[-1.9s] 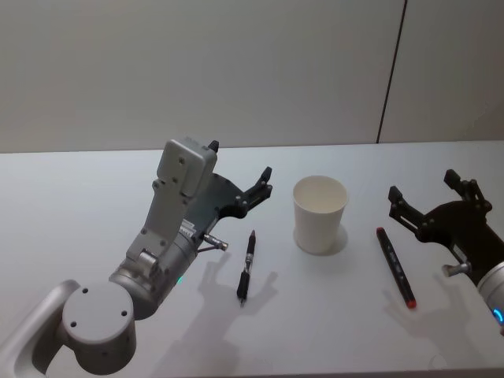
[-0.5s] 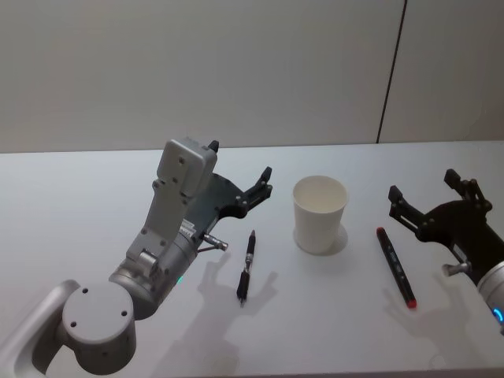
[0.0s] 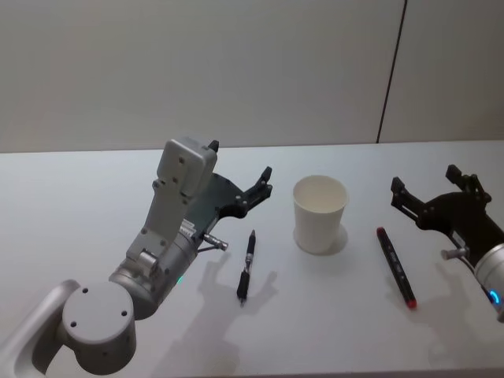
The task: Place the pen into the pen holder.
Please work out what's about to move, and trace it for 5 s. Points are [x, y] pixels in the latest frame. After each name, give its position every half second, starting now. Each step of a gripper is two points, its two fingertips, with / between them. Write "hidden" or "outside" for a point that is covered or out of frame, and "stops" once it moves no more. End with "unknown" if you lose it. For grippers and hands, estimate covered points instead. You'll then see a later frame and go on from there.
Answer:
black marker with red ends: [396, 268] [396, 268] [396, 268] [396, 268] [396, 268] [396, 268] [394, 268] [392, 265] [393, 251] [394, 219] [389, 184]
robot's right gripper: [394, 184]/[447, 171] [387, 197]/[437, 188] [374, 223]/[422, 215] [371, 240]/[418, 233] [375, 247]/[421, 242] [377, 253]/[412, 249] [382, 255]/[395, 254] [383, 256]/[392, 255] [384, 241]/[393, 240] [387, 207]/[395, 206] [383, 172]/[392, 170]

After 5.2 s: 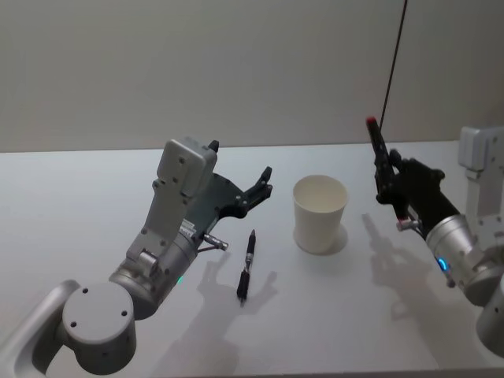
black marker with red ends: [387, 170] [360, 140] [335, 133] [322, 145] [319, 167] [316, 188] [314, 197] stops
robot's right gripper: [378, 156]/[387, 154] [351, 127]/[360, 124] [325, 124]/[333, 120] [311, 136]/[319, 132] [297, 146]/[311, 138] [284, 152]/[317, 135] [291, 144]/[333, 124] [328, 128]/[374, 116] [371, 134]/[420, 126] [404, 156]/[455, 150] [425, 170]/[476, 166]

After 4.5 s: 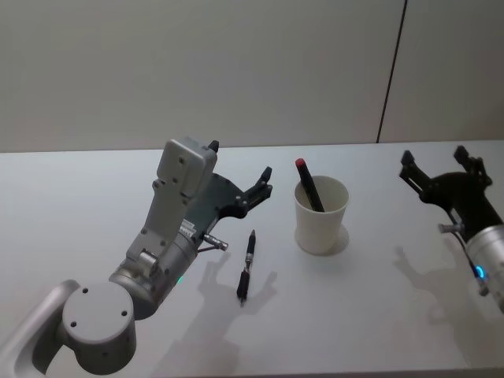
robot's left gripper: [214, 146]/[264, 172] [214, 146]/[264, 172] [214, 146]/[264, 172] [213, 151]/[263, 175] [214, 176]/[261, 197] [218, 205]/[263, 223] [219, 228]/[263, 246] [219, 247]/[260, 267] [220, 261]/[260, 281] [227, 270]/[256, 285] [235, 278]/[246, 284]
robot's right gripper: [404, 156]/[455, 150] [425, 170]/[476, 166] [431, 174]/[482, 170] stops

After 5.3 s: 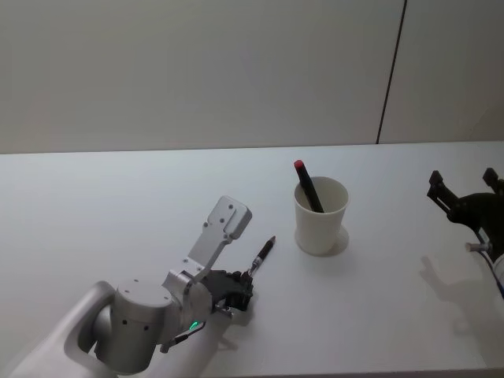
black and silver ballpoint pen: [254, 267] [251, 266] [238, 231] [224, 195] [223, 156] [250, 115] [290, 96] [330, 95] [349, 94] [354, 95] [355, 95]
robot's left gripper: [237, 280]/[245, 285] [235, 278]/[242, 283] [217, 249]/[225, 254] [201, 212]/[210, 217] [204, 175]/[214, 180] [227, 141]/[237, 147] [266, 120]/[276, 127] [304, 115]/[314, 124] [318, 115]/[327, 125] [322, 115]/[331, 125] [323, 115]/[332, 125]
robot's right gripper: [433, 176]/[485, 172] [433, 176]/[485, 172] [433, 176]/[485, 172] [433, 176]/[485, 172] [433, 176]/[485, 172] [433, 176]/[485, 172] [433, 176]/[485, 172] [425, 174]/[476, 169] [404, 164]/[451, 154] [390, 149]/[432, 133] [400, 130]/[432, 107]

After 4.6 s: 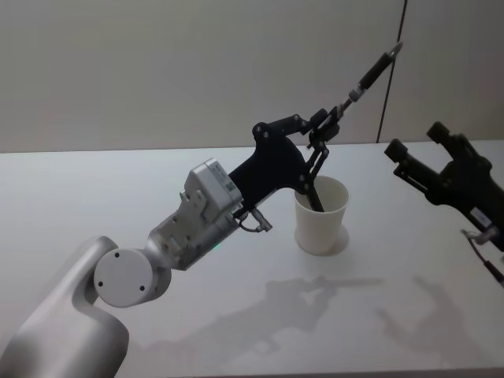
black and silver ballpoint pen: [355, 95] [355, 95] [356, 95] [356, 95] [356, 95] [356, 95] [356, 95] [358, 93] [360, 90] [377, 96] [397, 105]
robot's left gripper: [322, 115]/[331, 125] [323, 115]/[332, 125] [323, 115]/[332, 125] [323, 115]/[332, 125] [323, 115]/[332, 125] [323, 115]/[332, 125] [323, 115]/[332, 125] [322, 112]/[334, 126] [314, 99]/[346, 136] [307, 93]/[351, 144] [307, 93]/[351, 144]
robot's right gripper: [390, 146]/[430, 128] [404, 125]/[434, 101] [402, 97]/[435, 78] [379, 90]/[415, 75] [358, 85]/[395, 71] [354, 74]/[381, 65] [365, 67]/[373, 64] [367, 64]/[373, 63] [368, 61]/[374, 59] [382, 59]/[389, 57] [407, 72]/[415, 70]

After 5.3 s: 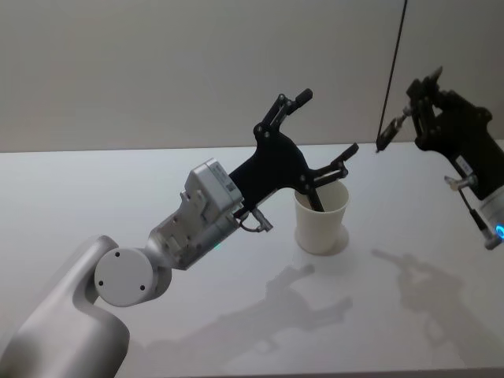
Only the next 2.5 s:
black and silver ballpoint pen: [409, 110] [393, 140] [371, 160] [352, 161] [343, 176] [334, 191]
robot's right gripper: [413, 88]/[421, 86] [398, 122]/[405, 119] [371, 139]/[378, 137] [353, 141]/[359, 138] [332, 144]/[355, 135] [319, 149]/[361, 133]

